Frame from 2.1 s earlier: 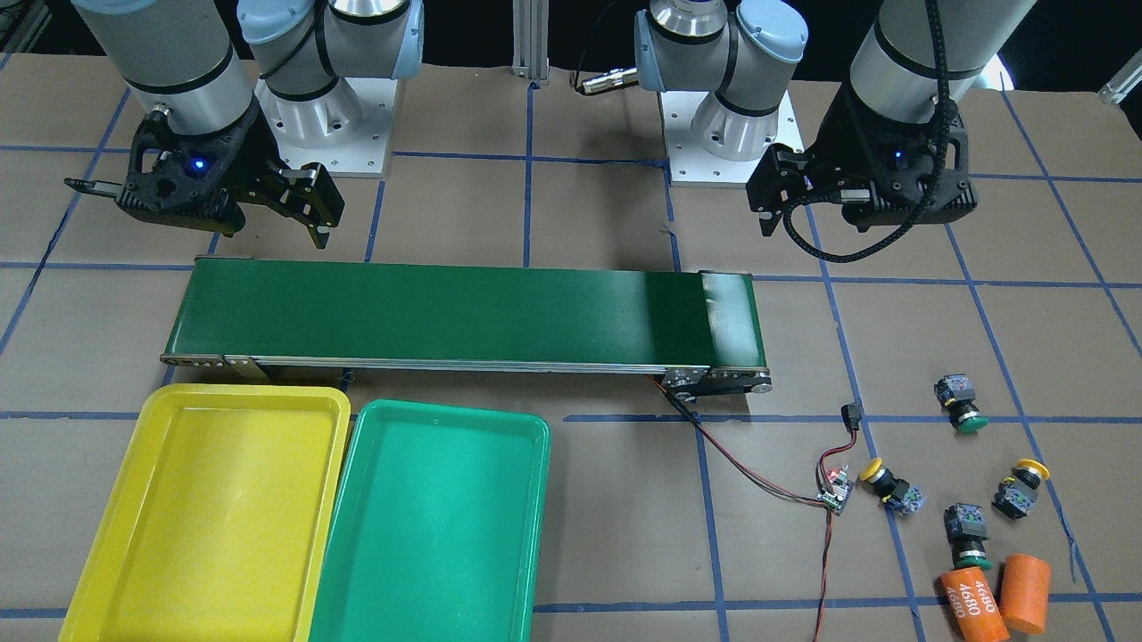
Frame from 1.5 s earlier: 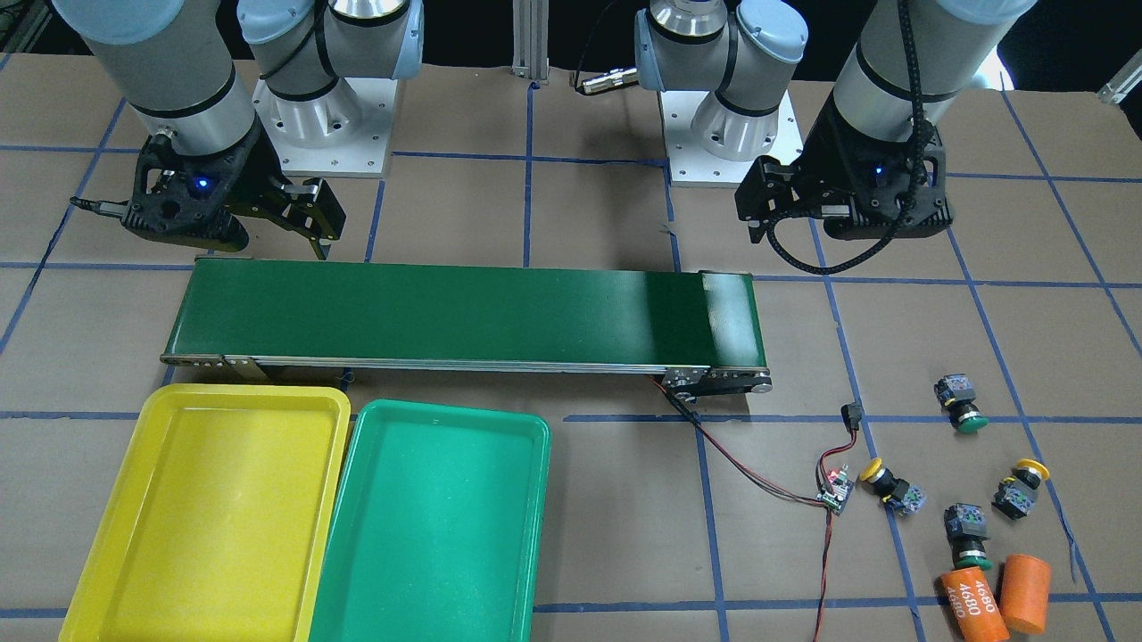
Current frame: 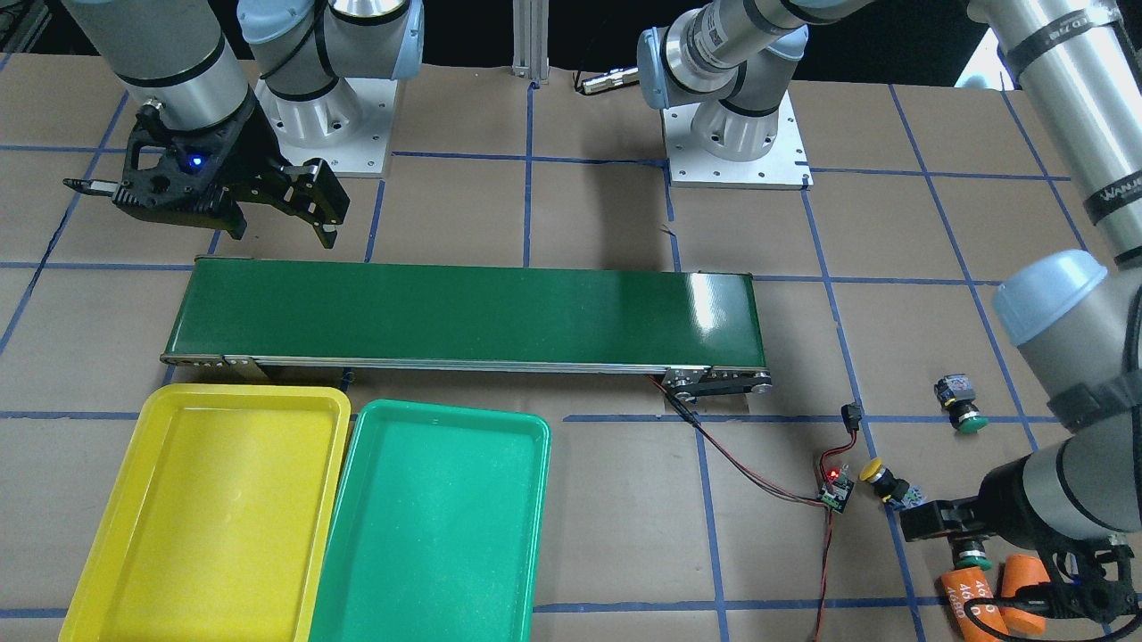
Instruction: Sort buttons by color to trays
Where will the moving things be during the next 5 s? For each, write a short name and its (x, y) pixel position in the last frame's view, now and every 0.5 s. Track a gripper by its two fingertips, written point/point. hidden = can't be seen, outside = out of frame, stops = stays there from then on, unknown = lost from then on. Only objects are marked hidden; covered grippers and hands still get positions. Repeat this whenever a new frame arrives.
orange cylinder with white lettering: (974, 605) (974, 605) (974, 605) (954, 583) (929, 555) (803, 438) (735, 371) (691, 324) (671, 310) (657, 302) (645, 301)
robot's left gripper: (981, 527)/(905, 532) (1003, 605)/(930, 606) (993, 610)/(922, 609) (970, 604)/(914, 603) (940, 567)/(903, 566) (813, 448)/(776, 439) (726, 343)/(699, 318) (697, 332)/(680, 303) (700, 338)/(671, 295) (808, 383)/(757, 337) (994, 496)/(924, 462)
robot's right gripper: (327, 240)/(245, 231) (330, 218)/(247, 211) (330, 216)/(247, 209) (328, 213)/(245, 206) (320, 209)/(236, 201) (310, 210)/(226, 199) (303, 210)/(219, 197) (297, 212)/(215, 198) (310, 209)/(228, 197) stops

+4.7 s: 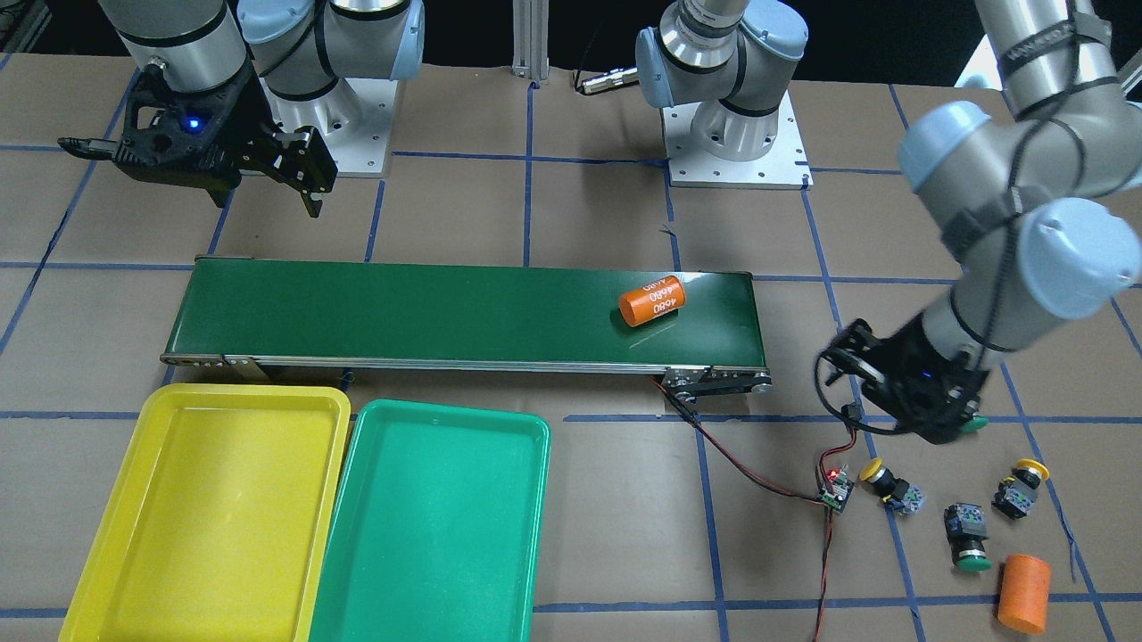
orange cylinder with white lettering: (651, 300) (641, 301) (630, 302) (618, 303) (606, 303) (594, 303) (581, 303) (568, 303) (555, 303) (542, 303) (529, 302)
plain orange cylinder: (1024, 592) (1024, 593) (1023, 594) (1011, 575) (989, 538) (963, 500) (834, 411) (717, 330) (698, 318) (680, 306) (663, 299)
robot's left gripper: (880, 420)/(821, 377) (1049, 545)/(975, 514) (1089, 631)/(1015, 602) (1060, 614)/(997, 589) (1042, 573)/(1008, 556) (981, 498)/(947, 471) (838, 369)/(812, 337) (737, 337)/(718, 306) (711, 322)/(694, 294) (761, 346)/(720, 292) (949, 451)/(892, 393)

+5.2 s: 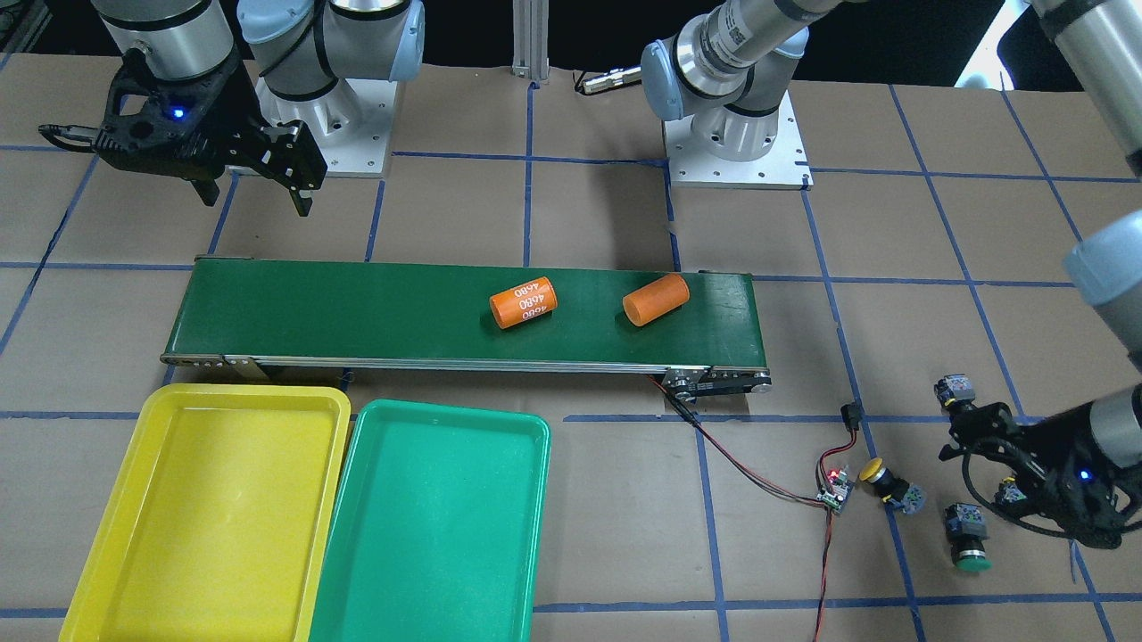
orange cylinder with white lettering: (523, 301) (509, 301) (495, 301) (481, 301) (468, 301) (455, 301) (442, 300) (429, 300) (416, 300) (402, 300) (388, 300)
plain orange cylinder: (655, 298) (642, 299) (629, 300) (616, 299) (603, 298) (590, 298) (577, 298) (564, 298) (553, 298) (539, 298) (526, 298)
green push button: (967, 537) (967, 537) (963, 533) (900, 472) (838, 412) (775, 362) (711, 320) (698, 321) (683, 321) (670, 321) (658, 321)
robot's left gripper: (1001, 506)/(940, 453) (1012, 535)/(952, 501) (990, 529)/(936, 507) (969, 516)/(943, 507) (889, 432)/(860, 422) (762, 318)/(737, 303) (724, 302)/(699, 291) (743, 322)/(691, 314) (905, 382)/(840, 386) (1060, 474)/(990, 472) (1071, 504)/(1006, 495)

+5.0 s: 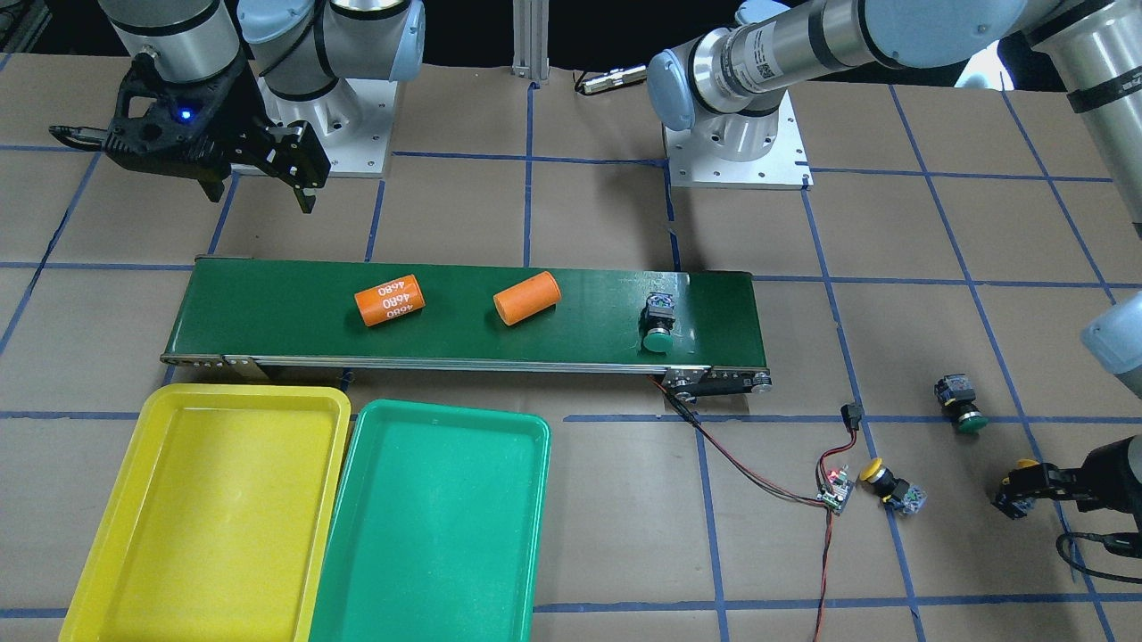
orange cylinder with white lettering: (389, 300) (375, 300) (361, 300) (348, 300) (336, 300) (323, 300) (311, 300) (299, 300) (287, 304) (274, 306) (260, 305)
plain orange cylinder: (526, 298) (517, 302) (508, 307) (495, 306) (482, 305) (469, 305) (457, 305) (445, 305) (431, 305) (417, 305) (404, 304)
green push button: (658, 321) (646, 321) (633, 321) (621, 321) (609, 321) (596, 320) (584, 320) (571, 319) (558, 319) (546, 319) (533, 319)
yellow push button: (1019, 489) (1005, 477) (992, 465) (992, 465) (983, 461) (919, 427) (854, 393) (789, 359) (722, 330) (679, 313) (665, 313)
robot's left gripper: (1073, 504)/(1007, 495) (1048, 499)/(987, 488) (1044, 495)/(984, 484) (1033, 492)/(975, 480) (1021, 487)/(968, 479) (997, 474)/(975, 471) (946, 454)/(924, 453) (790, 369)/(768, 368) (712, 319)/(691, 318) (742, 344)/(701, 344) (900, 433)/(834, 443)

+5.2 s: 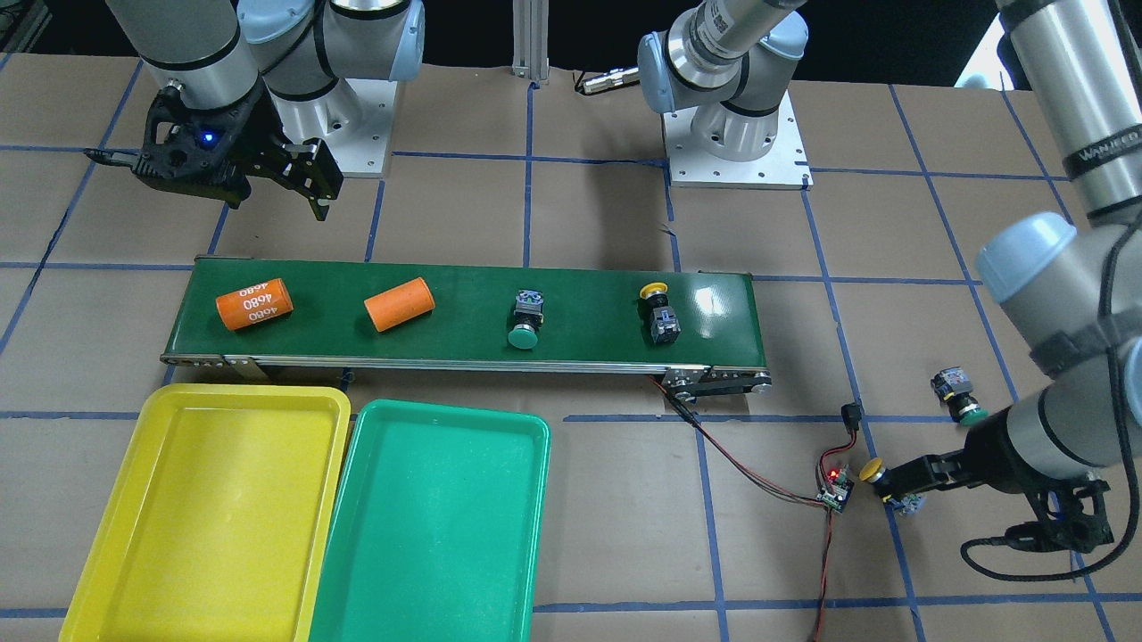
orange cylinder with white lettering: (253, 305) (239, 303) (226, 302) (213, 302) (199, 301) (186, 300) (149, 311) (94, 334) (87, 354) (79, 374) (77, 382)
plain orange cylinder: (398, 303) (385, 303) (372, 303) (359, 303) (345, 303) (330, 302) (317, 301) (304, 301) (290, 302) (276, 303) (262, 303)
green push button: (526, 319) (513, 318) (500, 317) (488, 317) (474, 317) (460, 317) (447, 317) (434, 323) (423, 373) (411, 423) (410, 461)
yellow push button: (658, 312) (646, 312) (633, 312) (621, 312) (608, 312) (594, 311) (581, 310) (570, 310) (557, 310) (544, 310) (531, 310)
yellow push button: (892, 487) (892, 487) (889, 485) (886, 484) (849, 444) (796, 388) (738, 347) (679, 325) (668, 328) (657, 331) (645, 332)
robot's left gripper: (957, 478)/(891, 487) (953, 490)/(893, 498) (928, 493)/(876, 500) (910, 489)/(868, 495) (901, 483)/(873, 486) (843, 419)/(812, 419) (741, 335)/(709, 329) (701, 330)/(670, 320) (797, 352)/(732, 341) (953, 381)/(891, 384) (989, 392)/(937, 402)
robot's right gripper: (320, 214)/(241, 202) (319, 218)/(240, 206) (321, 229)/(243, 217) (317, 256)/(239, 244) (386, 301)/(311, 293) (456, 320)/(388, 314) (470, 315)/(407, 309) (461, 319)/(413, 310) (443, 318)/(415, 312) (427, 386)/(394, 381) (437, 482)/(396, 478)

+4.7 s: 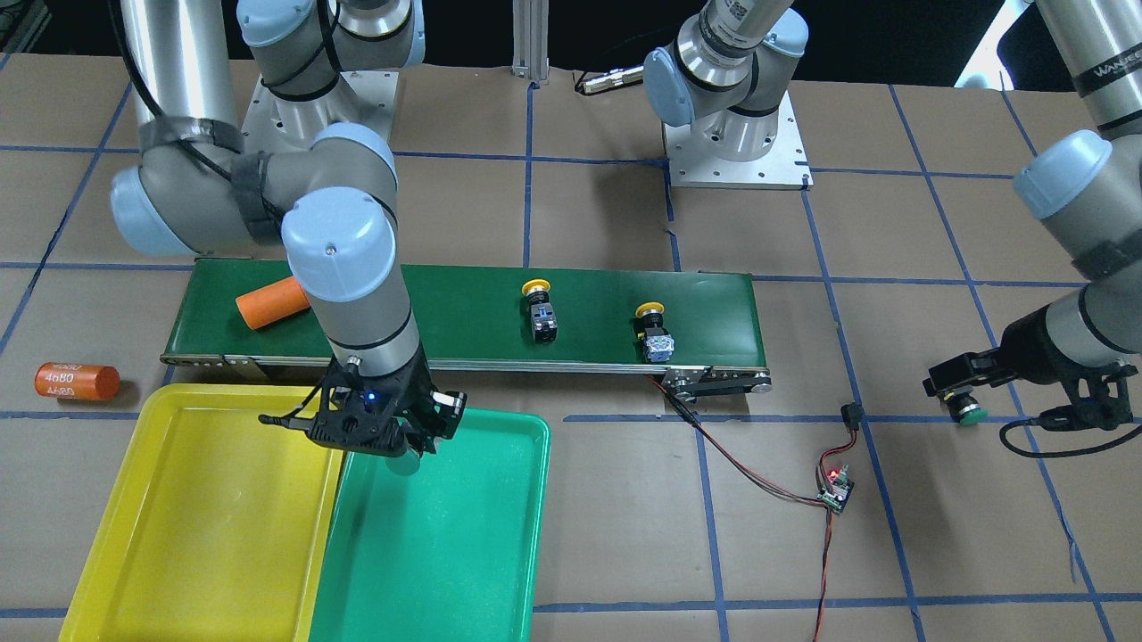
plain orange cylinder: (271, 303) (256, 302) (241, 302) (228, 301) (216, 300) (203, 299) (189, 298) (171, 300) (121, 323) (91, 337) (87, 341)
green push button: (407, 442) (412, 472) (417, 501) (419, 515) stops
yellow push button: (539, 310) (526, 310) (513, 309) (500, 309) (486, 309) (472, 309) (459, 310) (447, 311) (434, 313) (390, 335) (310, 381)
yellow push button: (653, 332) (640, 332) (627, 332) (614, 331) (600, 330) (586, 330) (572, 330) (559, 330) (547, 329) (535, 328) (522, 328)
green push button: (958, 396) (958, 396) (958, 396) (923, 390) (854, 379) (790, 363) (729, 344) (673, 327) (661, 330) (649, 332) (636, 332)
robot's left gripper: (982, 382)/(924, 390) (982, 394)/(932, 405) (973, 385)/(927, 394) (954, 374)/(932, 378) (877, 378)/(851, 376) (770, 340)/(742, 337) (698, 323)/(672, 322) (708, 307)/(657, 306) (764, 263)/(689, 260) (827, 213)/(742, 209) (845, 223)/(760, 220)
robot's right gripper: (431, 440)/(398, 436) (439, 484)/(385, 478) (422, 396)/(345, 386) (419, 310)/(339, 301) (449, 306)/(374, 301) (463, 298)/(395, 294) (474, 304)/(408, 301) (471, 312)/(409, 308) (450, 316)/(423, 313) (424, 321)/(401, 319) (356, 355)/(330, 352)

